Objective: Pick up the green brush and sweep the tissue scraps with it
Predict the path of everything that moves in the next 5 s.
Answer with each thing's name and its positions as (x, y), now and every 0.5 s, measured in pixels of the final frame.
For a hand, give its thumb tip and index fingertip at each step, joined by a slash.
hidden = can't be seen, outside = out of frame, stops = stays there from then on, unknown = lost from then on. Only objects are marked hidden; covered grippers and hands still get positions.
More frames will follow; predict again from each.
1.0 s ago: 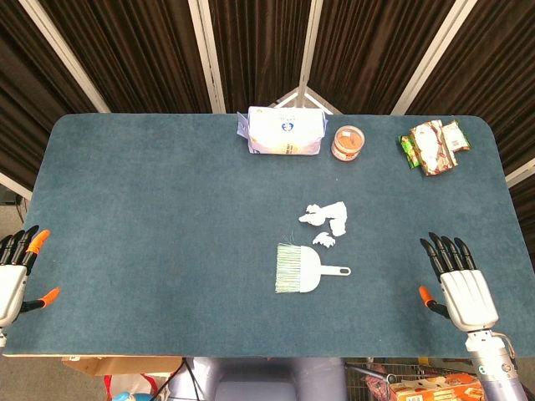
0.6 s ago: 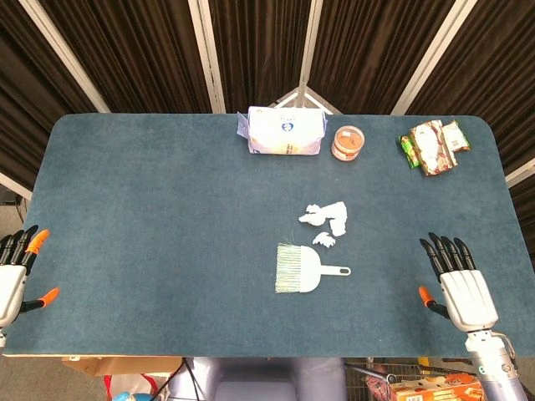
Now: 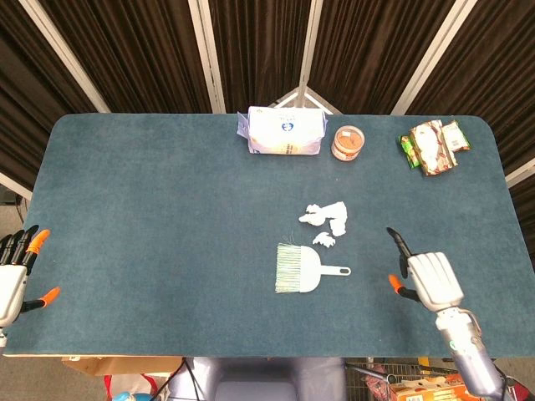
green hand brush: (308, 269) (308, 269) (308, 269) (308, 269) (308, 269) (308, 268) (308, 256) (303, 238) (330, 212) (380, 189) (363, 199)
long white tissue scrap: (325, 214) (325, 214) (325, 214) (325, 214) (325, 214) (325, 214) (325, 214) (325, 214) (328, 212) (334, 208) (330, 208)
crumpled white tissue scrap: (315, 211) (315, 211) (315, 211) (315, 211) (315, 211) (315, 211) (315, 211) (315, 211) hidden (352, 202) hidden
right robot hand: (390, 276)/(388, 228) (346, 277)/(338, 251) (332, 276)/(328, 255) (333, 277)/(329, 258) (333, 278)/(330, 262) (333, 276)/(332, 261) (334, 262)/(332, 244) (328, 243)/(326, 227) (354, 215)/(350, 197) (404, 192)/(400, 173) (390, 203)/(385, 180)

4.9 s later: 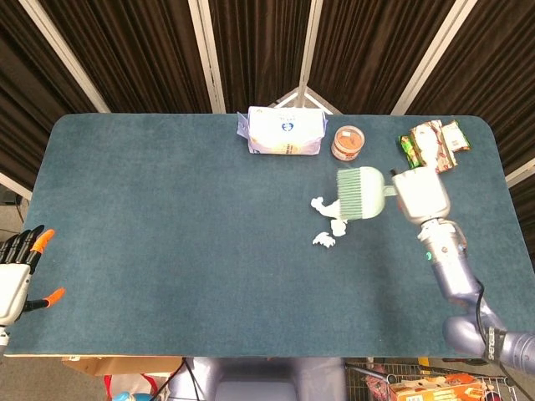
green hand brush: (370, 192) (334, 226) (339, 227) (398, 192) (374, 196) (350, 217) (365, 216) (401, 193) (385, 208) (343, 253) (346, 264)
long white tissue scrap: (330, 208) (330, 207) (333, 206) (333, 211) (331, 216) (331, 216) (346, 206) (355, 185) (344, 179) stops
crumpled white tissue scrap: hidden (360, 201) (359, 201) (369, 198) hidden (378, 190) stops
small white tissue wad: (338, 227) hidden hidden (342, 226) (342, 226) hidden hidden (374, 209) hidden (373, 209) (373, 209)
small ragged white tissue scrap: (324, 240) hidden hidden (364, 225) (381, 228) hidden (381, 228) (381, 228) hidden (381, 228) (381, 228)
right robot hand: (399, 197)/(394, 174) (355, 224)/(350, 205) (357, 223)/(353, 209) (415, 193)/(413, 174) (397, 197)/(394, 177) (370, 215)/(366, 197) (385, 214)/(381, 195) (421, 195)/(418, 175) (414, 212)/(413, 191) (373, 255)/(367, 233) (375, 267)/(364, 233)

